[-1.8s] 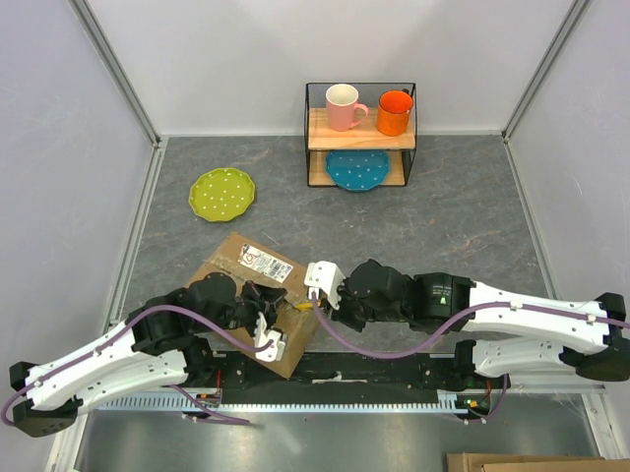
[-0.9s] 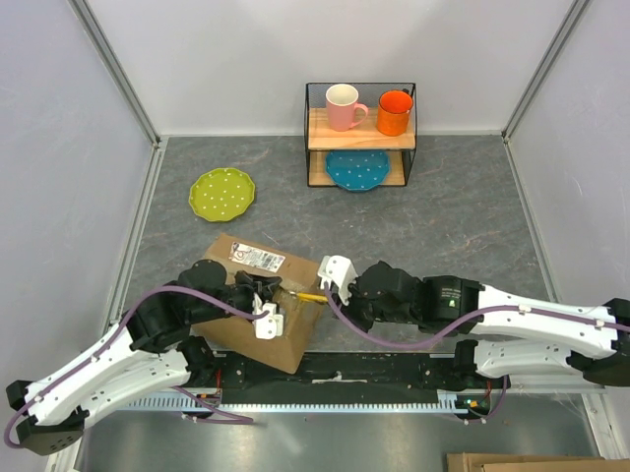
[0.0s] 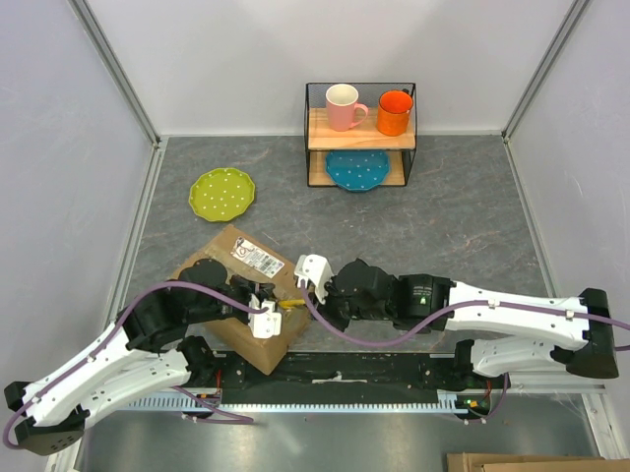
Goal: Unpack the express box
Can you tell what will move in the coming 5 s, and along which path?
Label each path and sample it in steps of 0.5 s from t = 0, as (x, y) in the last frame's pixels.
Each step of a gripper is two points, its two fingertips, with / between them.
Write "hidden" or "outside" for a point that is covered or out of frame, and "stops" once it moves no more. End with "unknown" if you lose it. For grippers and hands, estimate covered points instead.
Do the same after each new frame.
cardboard express box: (246, 300) (250, 295) (253, 290) stops
yellow utility knife: (299, 303) (313, 293) (327, 283) (335, 291) (316, 290) (309, 287) (307, 291) (322, 286) (326, 278) (330, 270) (332, 264)
robot's left gripper: (276, 288)/(276, 288) (277, 277)/(277, 277) (279, 269)/(279, 278) (279, 253)/(278, 290) (287, 265)/(284, 303) (289, 283)/(288, 293) (290, 290)/(290, 290) (302, 288)/(302, 288) (309, 274)/(309, 274) (309, 284)/(309, 284) (308, 284)/(308, 284)
robot's right gripper: (308, 314)/(309, 311) (315, 304)/(316, 301) (331, 292)/(333, 289) (340, 304)/(342, 302) (323, 302)/(325, 300) (317, 298)/(318, 296) (317, 299)/(318, 296) (317, 300)/(320, 290) (326, 295)/(332, 268) (317, 280)/(325, 253) (308, 270)/(309, 264)

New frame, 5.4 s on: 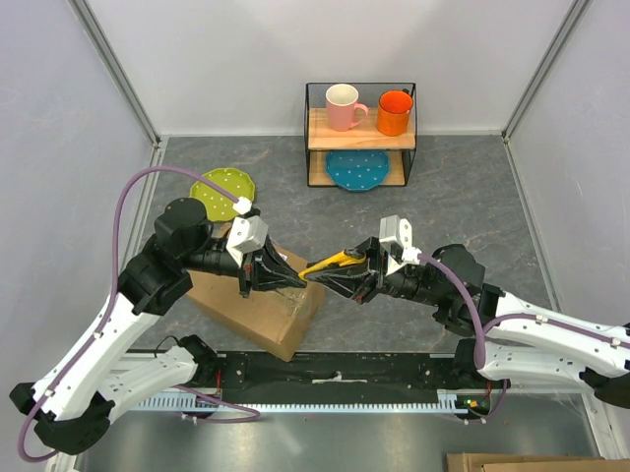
yellow utility knife: (330, 264) (335, 260) (341, 256) (346, 252) (337, 244) (323, 234) (302, 233) (296, 231) (297, 228) (299, 227) (321, 225)
robot's left gripper: (307, 283)/(307, 283) (306, 285)/(306, 285) (306, 286)/(306, 286) (301, 258)/(299, 295) (294, 270)/(288, 302) (294, 282)/(286, 308) (294, 282)/(287, 300) (289, 280)/(285, 288) (298, 273)/(297, 278) (303, 267)/(303, 271) (303, 271)/(303, 274)
robot's right gripper: (306, 268)/(307, 264) (310, 264)/(311, 254) (301, 270)/(302, 264) (318, 254)/(320, 250) (329, 238)/(333, 236) (312, 230)/(316, 229) (283, 238)/(286, 236) (279, 237)/(282, 235) (279, 230)/(282, 228) (286, 228)/(289, 226) (291, 231)/(294, 230)

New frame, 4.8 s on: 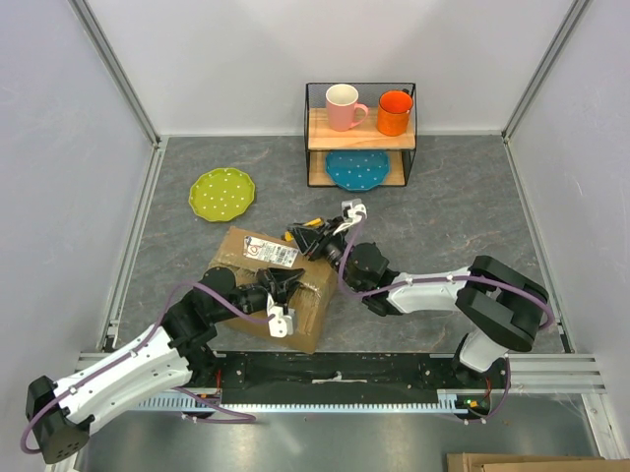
cardboard express box: (268, 288) (257, 274) (251, 269) (250, 273) (246, 273) (245, 274) (244, 274) stops
yellow utility knife: (303, 228) (344, 220) (361, 243) (353, 234) (341, 238) (334, 244) (331, 249) (330, 248) (329, 247) (327, 245) (325, 242)
robot's left gripper: (303, 268)/(303, 271) (289, 253)/(290, 256) (272, 238)/(273, 240) (278, 247)/(279, 248) (278, 248)/(278, 249) stops
robot's right gripper: (289, 229)/(292, 228) (319, 218)/(322, 217) (349, 239)/(352, 239) (338, 223)/(340, 224) (327, 232)/(328, 233) (321, 237)/(322, 238) (318, 243)/(320, 244) (318, 242)/(319, 243) (317, 242)/(318, 243) (316, 238)/(318, 240) (313, 236)/(314, 238)

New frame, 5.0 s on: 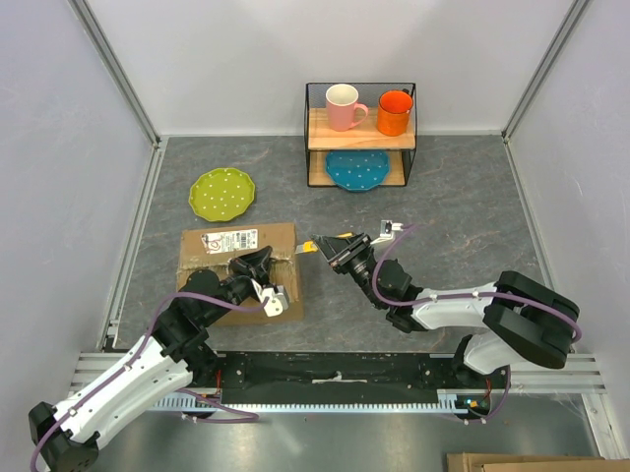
yellow utility knife: (325, 242) (324, 245) (324, 248) (325, 249) (326, 251) (327, 251) (328, 254) (323, 253) (309, 247) (303, 245) (304, 245)
robot's left gripper: (273, 249)/(273, 251) (271, 249)/(272, 250) (271, 249)/(272, 250) (274, 251)/(274, 252) (274, 249)/(274, 250) (274, 247)/(274, 247) (274, 246)/(274, 246) (266, 236)/(266, 237) (264, 245)/(264, 245) (261, 252)/(261, 252) (267, 253)/(267, 253)
robot's right gripper: (313, 236)/(314, 237) (311, 238)/(312, 239) (311, 243)/(312, 244) (314, 247)/(314, 249) (312, 247)/(313, 249) (313, 247)/(314, 249) (313, 253)/(314, 254) (302, 303)/(302, 303) (323, 286)/(323, 286) (304, 254)/(312, 253) (302, 249)/(321, 245)

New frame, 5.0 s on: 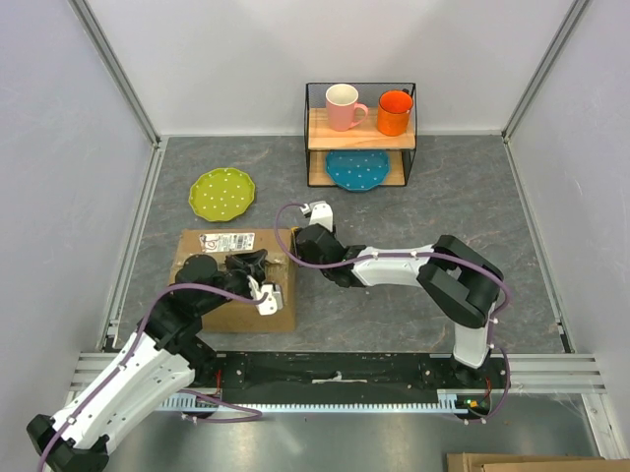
cardboard express box: (232, 280) (231, 287) (237, 285) (251, 300) (270, 329) (293, 302) stops
yellow utility knife: (304, 245) (305, 246) (330, 249) (340, 243) (341, 240) (355, 234) (372, 240) (386, 254) (385, 269) stops
robot's left gripper: (267, 252)/(267, 253) (264, 262)/(264, 263) (274, 240)/(278, 265) (271, 220)/(283, 261) (279, 245)/(284, 279) (279, 201)/(279, 207) (275, 212)/(280, 242) (281, 237)/(282, 268) (280, 243)/(282, 274) stops
robot's right gripper: (302, 249)/(321, 245) (305, 245)/(314, 242) (343, 259)/(343, 259) (351, 238)/(351, 238) (351, 243)/(351, 243) (363, 237)/(363, 237) (379, 244)/(379, 244) (391, 257)/(391, 257) (374, 257)/(399, 255) (357, 246)/(372, 240) (340, 286)/(354, 271)

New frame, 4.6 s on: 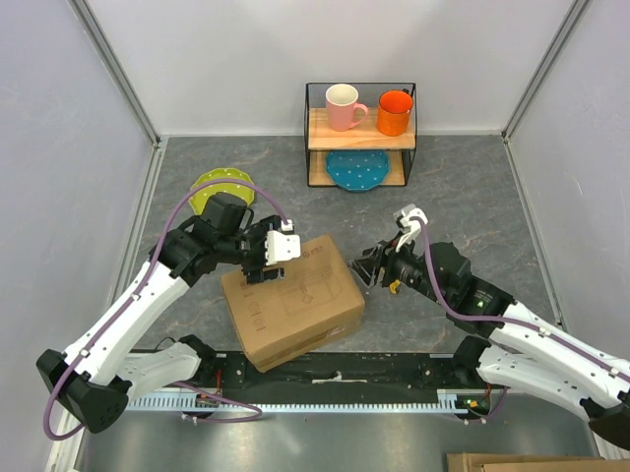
cardboard express box: (293, 302) (289, 305) (284, 308) (286, 311) (288, 329) (289, 343) (294, 332) (288, 312) (277, 285) (273, 276) (273, 276)
robot's left gripper: (281, 241)/(282, 272) (283, 242)/(285, 273) (288, 245)/(289, 274) (287, 247)/(288, 276) (297, 233)/(296, 262) (290, 258)/(283, 293) (271, 315)/(258, 349) (276, 291)/(269, 325) (281, 250)/(284, 282) (281, 232)/(288, 262) (290, 219)/(298, 247)
robot's right gripper: (348, 261)/(363, 252) (339, 292)/(352, 278) (337, 298)/(343, 292) (338, 313)/(342, 310) (340, 333)/(343, 330) (345, 386)/(346, 384) (341, 410)/(341, 410) (326, 352)/(326, 352) (299, 332)/(299, 332) (316, 308)/(332, 300) (333, 237)/(351, 235)

